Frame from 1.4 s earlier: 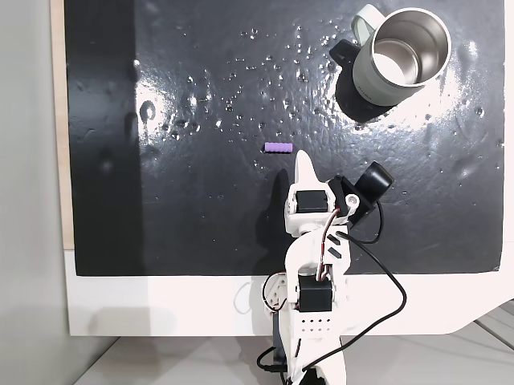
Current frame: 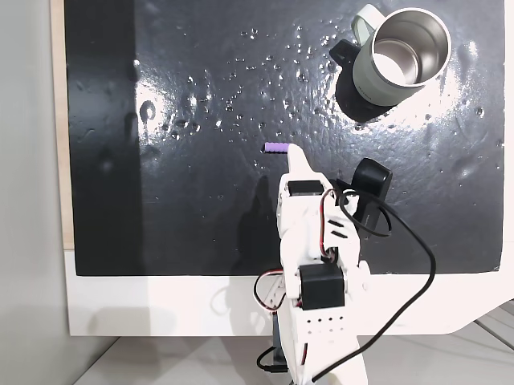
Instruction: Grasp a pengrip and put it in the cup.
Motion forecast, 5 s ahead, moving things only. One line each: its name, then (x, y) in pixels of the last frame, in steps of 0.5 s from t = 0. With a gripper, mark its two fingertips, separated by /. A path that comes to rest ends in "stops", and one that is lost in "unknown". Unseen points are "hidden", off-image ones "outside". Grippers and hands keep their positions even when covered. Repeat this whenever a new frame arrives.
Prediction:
purple pen grip: (278, 148) (278, 148) (278, 148) hidden hidden hidden hidden hidden hidden (394, 98) (423, 56)
gripper: (296, 174)/(299, 149) (296, 168)/(300, 137) (291, 164)/(294, 135) (289, 157)/(292, 129) (280, 154)/(281, 127) (281, 157)/(282, 149) (282, 157)/(282, 156) (292, 132)/(293, 130) (304, 116)/(304, 114) (405, 100)/(406, 98) (425, 53)/(426, 51)

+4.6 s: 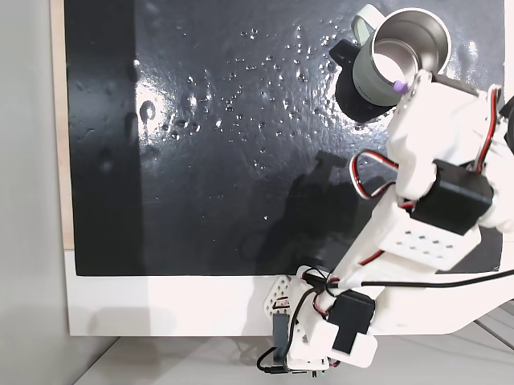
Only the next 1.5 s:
purple pen grip: (412, 91) (426, 47) (409, 54) hidden
gripper: (412, 90)/(413, 88) (425, 47)/(426, 46) (429, 44)/outside (433, 44)/outside

